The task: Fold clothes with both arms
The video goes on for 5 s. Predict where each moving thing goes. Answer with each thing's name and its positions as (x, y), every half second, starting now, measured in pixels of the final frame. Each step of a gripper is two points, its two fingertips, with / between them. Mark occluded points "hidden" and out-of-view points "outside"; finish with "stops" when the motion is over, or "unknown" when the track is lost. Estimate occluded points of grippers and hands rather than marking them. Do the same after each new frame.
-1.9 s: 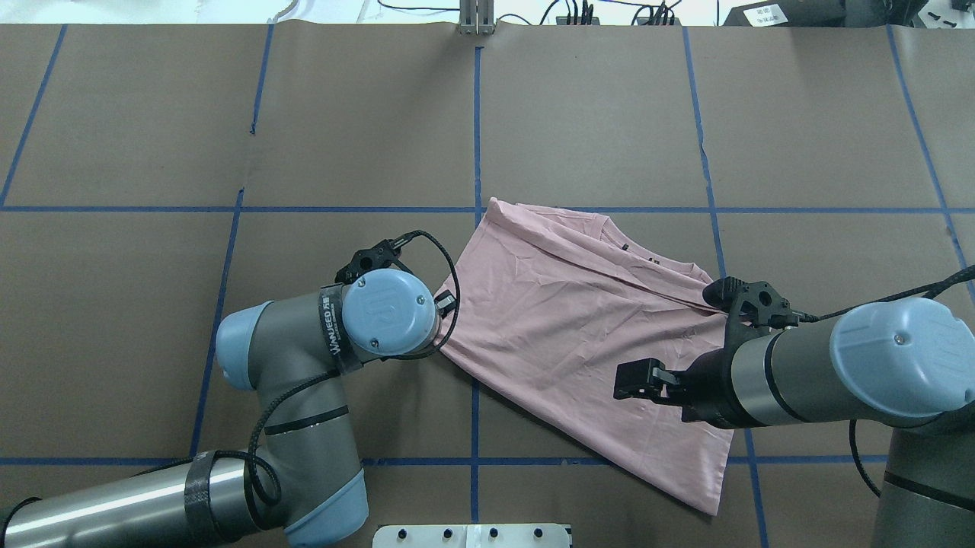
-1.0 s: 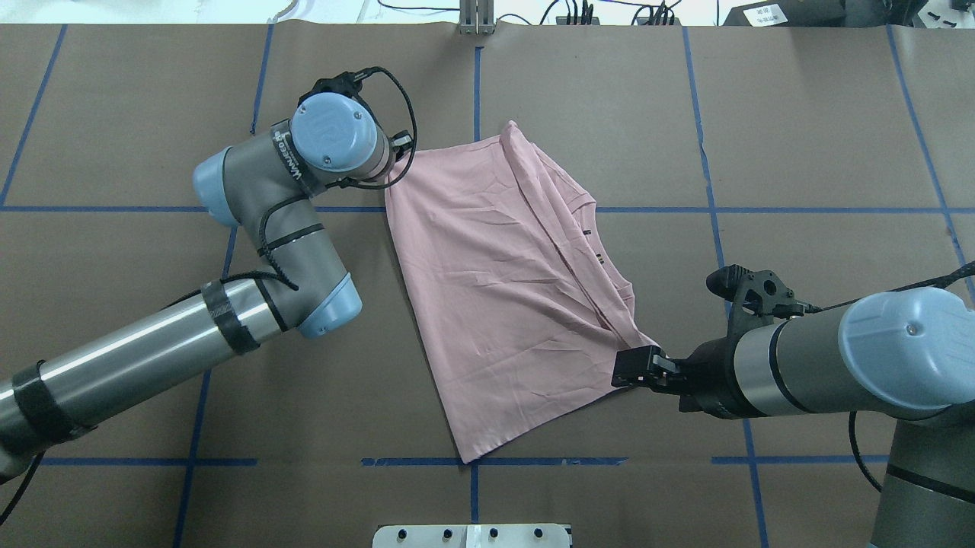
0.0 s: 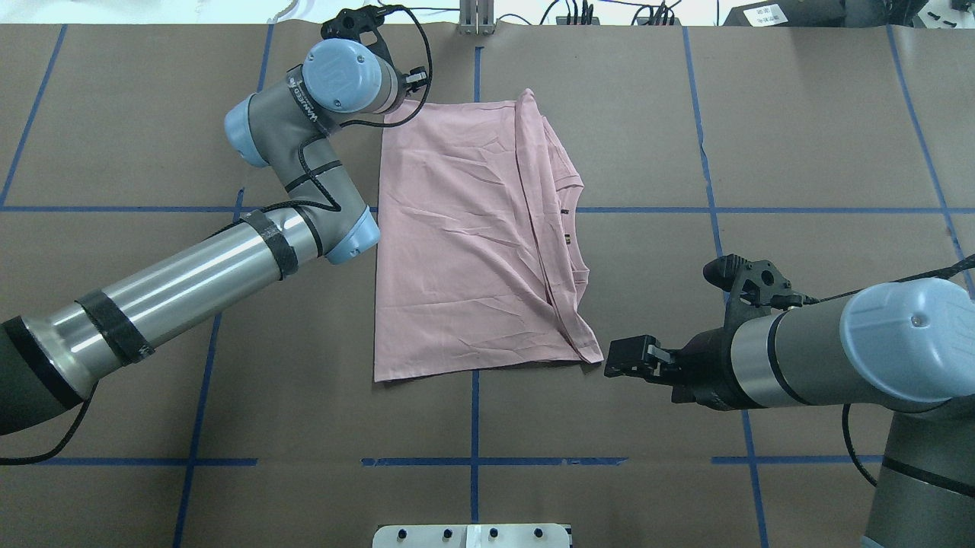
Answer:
robot's left gripper: (395, 96)/(405, 92) (377, 109)/(425, 97) (352, 165)/(404, 145) (362, 286)/(410, 252) (367, 353)/(412, 315) (364, 376)/(409, 337) (365, 387)/(410, 348) (362, 396)/(406, 358) (379, 386)/(396, 370) (395, 376)/(396, 375) (397, 374)/(399, 373)
robot's right gripper: (609, 369)/(670, 393) (611, 350)/(671, 375) (618, 335)/(677, 358) (617, 323)/(675, 344) (611, 322)/(670, 343) (606, 321)/(664, 342) (605, 321)/(664, 342) (605, 320)/(664, 341) (605, 320)/(664, 341) (606, 319)/(664, 341) (584, 330)/(642, 356)

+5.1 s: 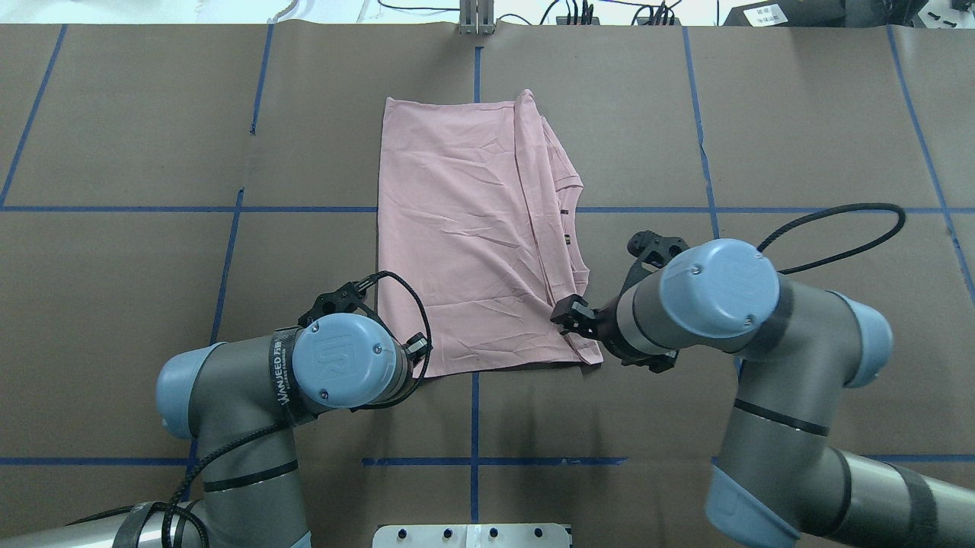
pink shirt: (477, 241) (477, 241) (477, 241) (477, 241) (477, 241) (477, 241) (477, 243) (477, 247) (477, 263) (477, 312) (475, 327)
robot's left gripper: (398, 374)/(399, 373) (399, 374)/(400, 373) (400, 374)/(401, 373) (401, 374)/(402, 373) (402, 374)/(403, 373) (402, 374)/(403, 373) (402, 374)/(403, 373) (403, 375)/(404, 374) (407, 384)/(408, 384) (385, 455)/(387, 454) (389, 468)/(391, 467)
robot's right gripper: (567, 330)/(624, 357) (536, 326)/(589, 354) (521, 322)/(572, 348) (527, 323)/(577, 349) (530, 325)/(580, 351) (534, 328)/(577, 351) (544, 335)/(565, 346) (548, 337)/(550, 338) (541, 348)/(543, 349) (543, 411)/(545, 412) (538, 418)/(540, 419)

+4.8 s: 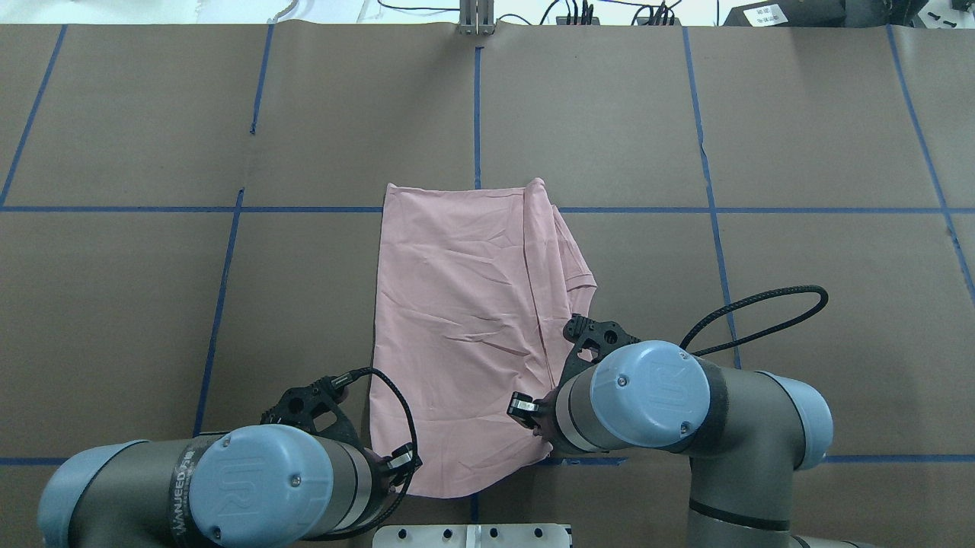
pink shirt: (475, 338) (475, 302) (477, 283) (479, 266) (480, 256) stops
robot's left gripper: (387, 482)/(388, 481) (385, 392)/(386, 391) (390, 340)/(391, 340) (396, 239)/(398, 237) (353, 142)/(377, 121) (330, 136)/(373, 101) (237, 92)/(290, 63) (22, 41)/(96, 45) outside outside outside
robot's right gripper: (540, 427)/(542, 428) (543, 370)/(544, 371) (529, 327)/(531, 327) (515, 243)/(517, 245) (525, 149)/(550, 163) (552, 103)/(599, 128) (678, 64)/(738, 72) (914, 102)/outside outside outside outside

